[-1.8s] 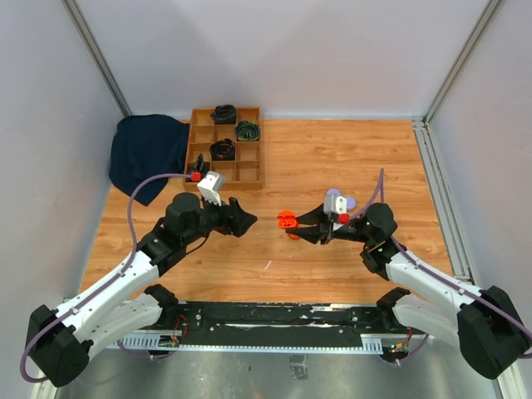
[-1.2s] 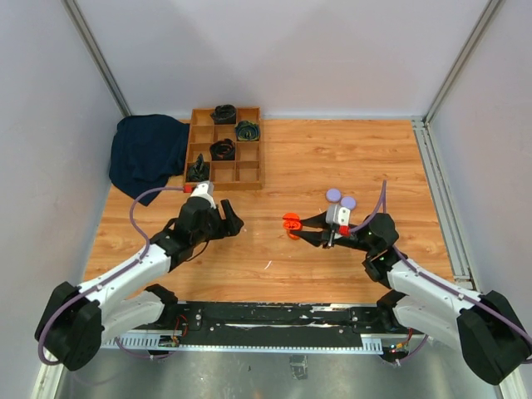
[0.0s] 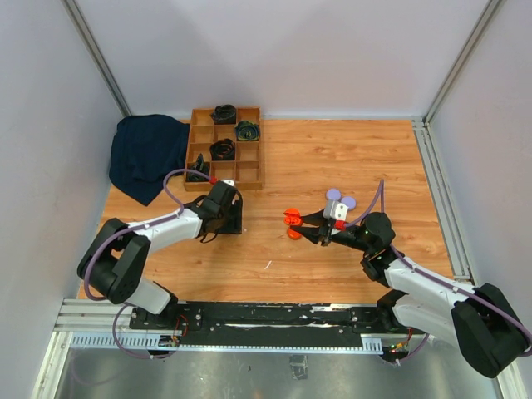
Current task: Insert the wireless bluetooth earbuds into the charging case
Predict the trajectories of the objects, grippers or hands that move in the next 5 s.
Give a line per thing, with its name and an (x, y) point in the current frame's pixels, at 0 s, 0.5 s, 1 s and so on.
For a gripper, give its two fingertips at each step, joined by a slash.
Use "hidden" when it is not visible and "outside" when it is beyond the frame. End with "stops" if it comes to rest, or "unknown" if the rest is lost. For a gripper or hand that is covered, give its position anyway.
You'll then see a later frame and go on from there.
orange charging case: (293, 218) (292, 218) (292, 218) (292, 219) (292, 217) (293, 214) (294, 207) (294, 202) stops
small orange earbud: hidden hidden hidden (233, 233) hidden hidden hidden (277, 202) (283, 201) (290, 200) (293, 200)
robot's left gripper: (223, 228)/(240, 228) (225, 231)/(238, 231) (228, 229)/(238, 229) (231, 230)/(237, 230) (233, 230)/(237, 230) (240, 212)/(244, 212) (258, 202)/(260, 203) (272, 196)/(274, 198) (286, 198)/(288, 200) (289, 196)/(291, 198) (290, 195)/(292, 197)
robot's right gripper: (291, 225)/(293, 218) (291, 225)/(293, 218) (291, 226)/(293, 219) (291, 226)/(293, 219) (291, 226)/(293, 219) (291, 221)/(294, 215) (291, 214)/(294, 208) (289, 209)/(292, 203) stops

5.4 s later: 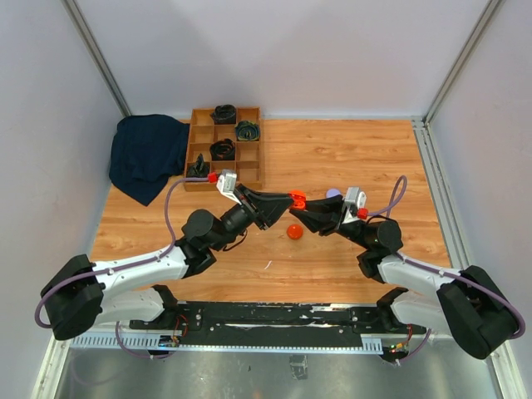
orange charging case: (297, 200) (298, 202) (300, 205) (300, 207) stops
small orange earbud: (293, 200) (296, 203) (298, 206) (298, 209) stops
robot's left gripper: (289, 195)/(292, 198) (283, 195)/(290, 200) (257, 198)/(273, 200) (228, 205)/(246, 204) (225, 204)/(242, 203) (230, 208)/(247, 207) (232, 212)/(248, 212) (227, 205)/(244, 203) (221, 217)/(233, 215) (225, 213)/(233, 212) (227, 212)/(234, 212)
robot's right gripper: (291, 208)/(293, 202) (292, 209)/(294, 203) (295, 212)/(298, 206) (296, 216)/(300, 210) stops

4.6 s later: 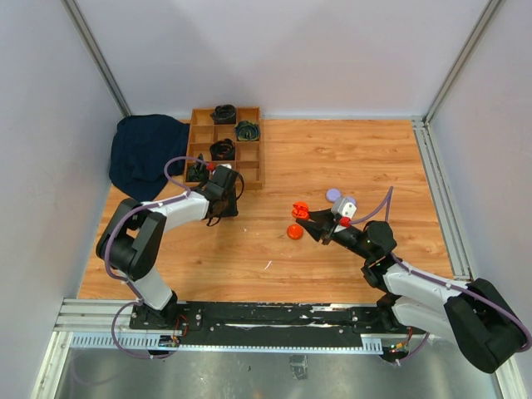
robot's left gripper: (226, 212)/(234, 212) (227, 212)/(234, 212) (227, 212)/(233, 212) (228, 213)/(233, 213) (235, 208)/(240, 208) (261, 198)/(265, 198) (278, 195)/(282, 196) (289, 196)/(293, 197) (291, 197)/(295, 198) (293, 197)/(297, 199) (287, 195)/(300, 200)
robot's right gripper: (297, 218)/(301, 212) (297, 218)/(301, 212) (297, 218)/(301, 213) (297, 218)/(301, 212) (297, 218)/(301, 213) (293, 217)/(296, 211) (288, 213)/(291, 207) stops

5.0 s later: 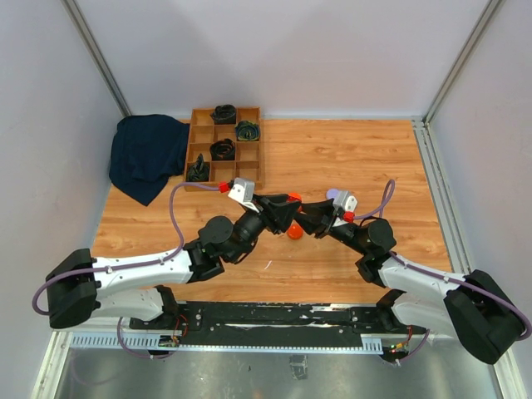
orange charging case: (294, 203) (291, 208) (286, 211) (284, 217) (283, 223) (288, 219) (302, 225) (315, 231) stops
robot's left gripper: (287, 195)/(300, 200) (272, 192)/(289, 201) (268, 197)/(281, 210) (280, 210)/(285, 223) (281, 214)/(284, 227) (267, 204)/(278, 215) (215, 189)/(244, 196) (184, 191)/(215, 194) (170, 187)/(202, 186) (169, 187)/(199, 185) (168, 206)/(194, 205)
robot's right gripper: (288, 210)/(291, 204) (287, 215)/(290, 208) (282, 221)/(284, 214) (280, 227)/(280, 220) (280, 229)/(280, 222) (287, 225)/(288, 220) (310, 225)/(313, 222) (312, 237)/(316, 237) (303, 235)/(314, 236) (314, 237)/(337, 238) (341, 229)/(370, 230)

